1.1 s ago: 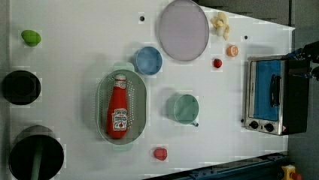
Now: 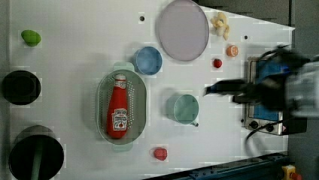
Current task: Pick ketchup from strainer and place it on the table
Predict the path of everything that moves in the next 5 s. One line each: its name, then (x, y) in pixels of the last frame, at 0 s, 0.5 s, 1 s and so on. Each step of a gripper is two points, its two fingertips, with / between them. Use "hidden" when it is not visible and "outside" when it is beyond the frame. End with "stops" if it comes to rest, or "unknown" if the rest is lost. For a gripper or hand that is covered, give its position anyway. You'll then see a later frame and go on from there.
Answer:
red ketchup bottle: (118, 108) (118, 108) (118, 108) (118, 108) (118, 108) (121, 104) (132, 102) (155, 80) (197, 52) (238, 52) (258, 67)
robot gripper: (205, 91)/(233, 99) (161, 111)/(184, 116) (118, 132)/(135, 132) (108, 131)/(126, 131) (107, 125)/(126, 125) (109, 122)/(123, 122) (122, 121)/(136, 122) (140, 102)/(156, 104) (180, 72)/(195, 74) (225, 65)/(236, 69) (248, 75)/(257, 80)

